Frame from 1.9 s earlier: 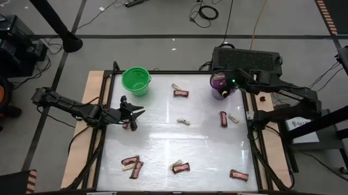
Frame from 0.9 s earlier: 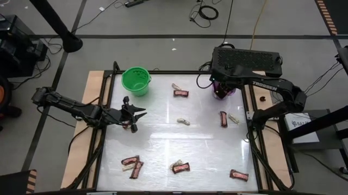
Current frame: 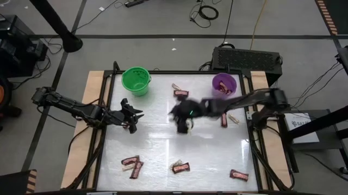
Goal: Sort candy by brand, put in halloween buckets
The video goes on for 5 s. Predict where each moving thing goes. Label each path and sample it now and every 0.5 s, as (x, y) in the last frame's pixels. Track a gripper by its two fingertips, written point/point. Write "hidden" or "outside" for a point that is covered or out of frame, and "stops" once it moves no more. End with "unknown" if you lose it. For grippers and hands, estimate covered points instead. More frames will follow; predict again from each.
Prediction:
brown candy bar: (136, 170) (136, 170) (136, 170) (136, 169) (136, 168) (138, 168) (139, 168) (140, 168) hidden hidden (222, 84)
robot's left gripper: (143, 112)/(144, 115) (143, 112)/(144, 115) (143, 111)/(144, 114) (142, 114)/(143, 117) (142, 117)/(143, 120) stops
robot's right gripper: (168, 121)/(168, 115) (146, 155)/(144, 149) (143, 162)/(140, 158) (138, 164)/(136, 159) (141, 164)/(140, 159) (143, 165)/(142, 160) (143, 165)/(142, 160) (145, 164)/(145, 164) (160, 145)/(160, 145) (201, 98)/(201, 98) (227, 80)/(227, 80)

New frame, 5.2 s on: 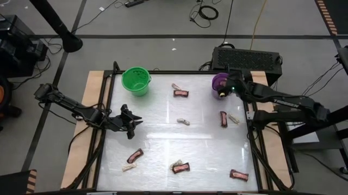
brown candy bar: (181, 94) (181, 94) (181, 94) (181, 94) (181, 93) (180, 93) (182, 93) (194, 92) (217, 89) (222, 88) (222, 88)
robot's right gripper: (227, 79)/(227, 79) (226, 79)/(227, 78) (190, 99)/(191, 96) (182, 95)/(184, 92) (182, 95)/(187, 89) (183, 101)/(188, 93) (184, 99)/(186, 96) (197, 93)/(197, 92) (223, 85)/(223, 85) (228, 87)/(230, 86) (228, 90)/(232, 87)

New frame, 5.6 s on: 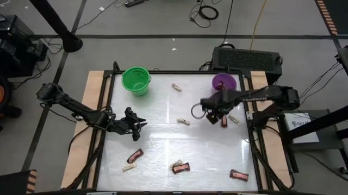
brown candy bar: (223, 119) (223, 119) (222, 118) (220, 115) (214, 102) hidden (223, 87) hidden (223, 83) stops
robot's left gripper: (146, 121)/(147, 124) (146, 121)/(147, 124) (146, 120)/(147, 124) (146, 120)/(147, 123) (146, 120)/(147, 123) (146, 120)/(147, 124) (146, 121)/(147, 124) (143, 129)/(144, 132) (125, 114)/(127, 116) (130, 111)/(132, 114) (130, 113)/(132, 116)
robot's right gripper: (221, 113)/(225, 111) (220, 118)/(225, 113) (219, 117)/(225, 112) (215, 112)/(215, 111) (206, 99)/(206, 98) (217, 77)/(218, 77) (222, 78)/(225, 76) (197, 100)/(201, 96) (177, 132)/(177, 126) (178, 134)/(179, 129) (178, 134)/(178, 129)

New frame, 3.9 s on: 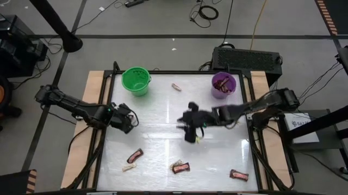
brown candy bar: hidden hidden (127, 122) (128, 122) (132, 119) (134, 118) (135, 117) (135, 116) stops
robot's left gripper: (127, 115)/(129, 117) (129, 112)/(131, 114) (130, 113)/(132, 115) (131, 113)/(132, 116) (144, 114)/(145, 117) (131, 110)/(132, 113) (127, 107)/(128, 110) stops
robot's right gripper: (177, 126)/(178, 120) (178, 135)/(179, 129) (178, 134)/(178, 129) (178, 135)/(178, 129) (175, 135)/(176, 129) (161, 132)/(162, 127) (140, 123)/(139, 118) (141, 115)/(141, 110) (141, 113)/(142, 108) (137, 107)/(140, 103) (138, 109)/(140, 106)

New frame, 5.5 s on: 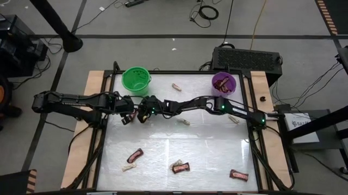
brown candy bar: (133, 115) (133, 115) (133, 115) (134, 115) (148, 114) hidden hidden hidden hidden hidden hidden
pale candy roll: (136, 119) (136, 119) hidden hidden hidden (153, 121) stops
robot's left gripper: (127, 106)/(128, 109) (127, 106)/(129, 109) (127, 106)/(129, 109) (127, 106)/(129, 109) (128, 106)/(129, 109) (129, 111)/(130, 114) (142, 119)/(143, 122) (147, 124)/(148, 128) stops
robot's right gripper: (136, 109)/(138, 107) (136, 109)/(138, 107) (136, 114)/(137, 111) (135, 113)/(135, 113) (147, 107)/(147, 107) (184, 82)/(184, 82) (216, 80)/(216, 80) (223, 85)/(223, 85) (224, 86)/(224, 86) (229, 79)/(229, 79) (228, 79)/(230, 79)

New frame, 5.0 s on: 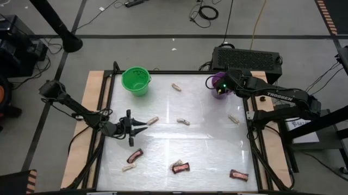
robot's right gripper: (228, 79)/(230, 79) (216, 84)/(220, 82) (205, 133)/(207, 130) (219, 171)/(221, 168) (226, 174)/(228, 170) (230, 178)/(232, 174) (229, 179)/(231, 176) (232, 173)/(233, 170) (233, 175)/(237, 168) (233, 177)/(236, 172) (228, 171)/(229, 171)

